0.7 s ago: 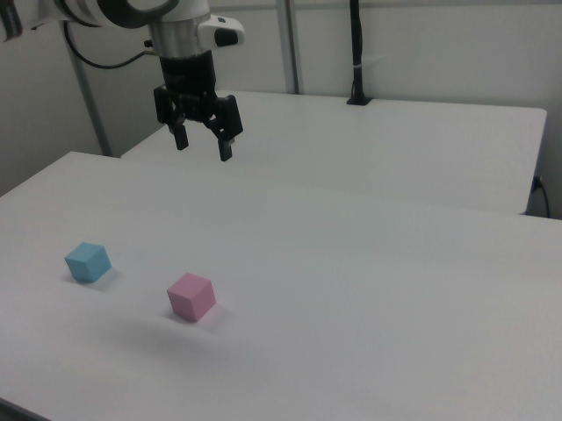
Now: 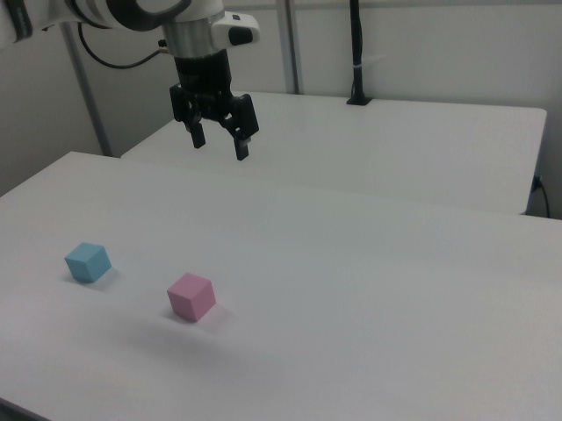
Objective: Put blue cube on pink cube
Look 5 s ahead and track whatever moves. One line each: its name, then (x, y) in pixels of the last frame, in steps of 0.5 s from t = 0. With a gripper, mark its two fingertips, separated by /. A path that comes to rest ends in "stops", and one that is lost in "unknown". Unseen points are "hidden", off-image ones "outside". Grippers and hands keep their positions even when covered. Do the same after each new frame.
blue cube: (88, 262) (88, 262) (88, 262) (88, 262) (88, 262) (88, 262) (88, 262) (88, 262) (88, 262) (88, 262) (89, 247)
black robot gripper: (199, 146)/(242, 158) (199, 146)/(242, 158) (199, 146)/(242, 158) (198, 146)/(241, 158) (192, 149)/(235, 160) (181, 155)/(224, 165) (147, 172)/(186, 180) (105, 192)/(140, 200) (63, 213)/(93, 219) (62, 238)/(91, 243) (70, 232)/(97, 239)

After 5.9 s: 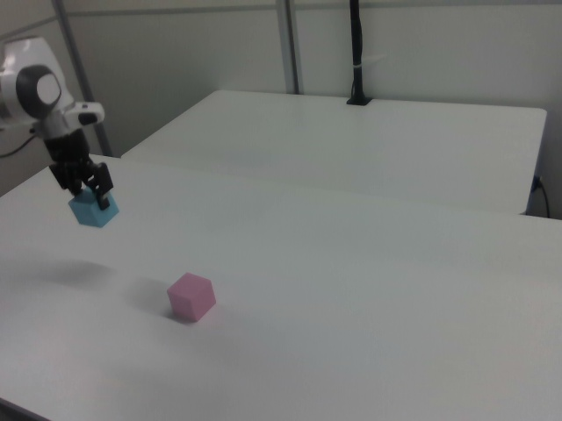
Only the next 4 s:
blue cube: (94, 207) (135, 223) (175, 240) (199, 253) (192, 261) (186, 269) (183, 273) stops
black robot gripper: (77, 194)/(104, 207) (118, 210)/(146, 224) (158, 226)/(187, 240) (182, 239)/(212, 253) (175, 248)/(207, 260) (169, 257)/(202, 267) (169, 243)/(203, 253) (173, 210)/(207, 221) (159, 172)/(193, 181)

